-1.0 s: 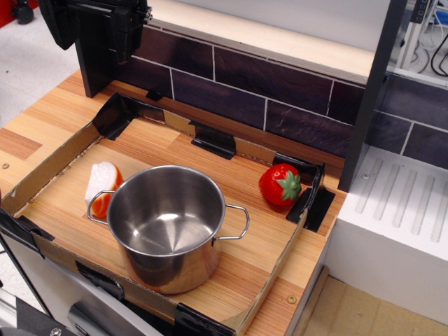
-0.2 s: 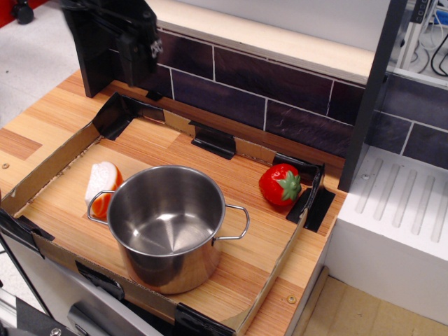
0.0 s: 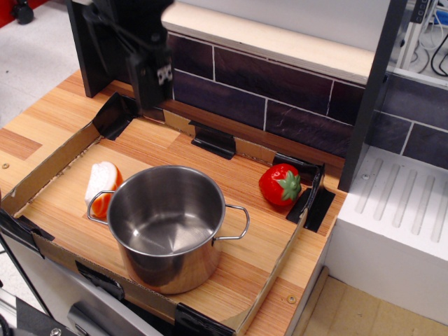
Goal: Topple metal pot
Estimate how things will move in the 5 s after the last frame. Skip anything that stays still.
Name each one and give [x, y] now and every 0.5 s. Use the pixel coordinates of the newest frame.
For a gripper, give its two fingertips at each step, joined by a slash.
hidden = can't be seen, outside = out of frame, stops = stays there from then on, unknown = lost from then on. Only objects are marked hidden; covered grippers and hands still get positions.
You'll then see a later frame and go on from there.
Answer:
metal pot: [168, 229] [168, 229] [168, 229] [168, 229] [168, 229] [176, 235] [188, 241] [188, 218] [183, 206] [177, 196] [189, 190]
black robot gripper: [152, 111]/[116, 77] [144, 197]/[127, 145] [159, 270]/[150, 209] [169, 277]/[161, 227] [179, 284]/[171, 245] [183, 260]/[180, 248] [190, 225]/[188, 214] [196, 186]/[190, 178] [190, 171]/[183, 164] [176, 149]/[156, 130] [178, 141]/[148, 100]

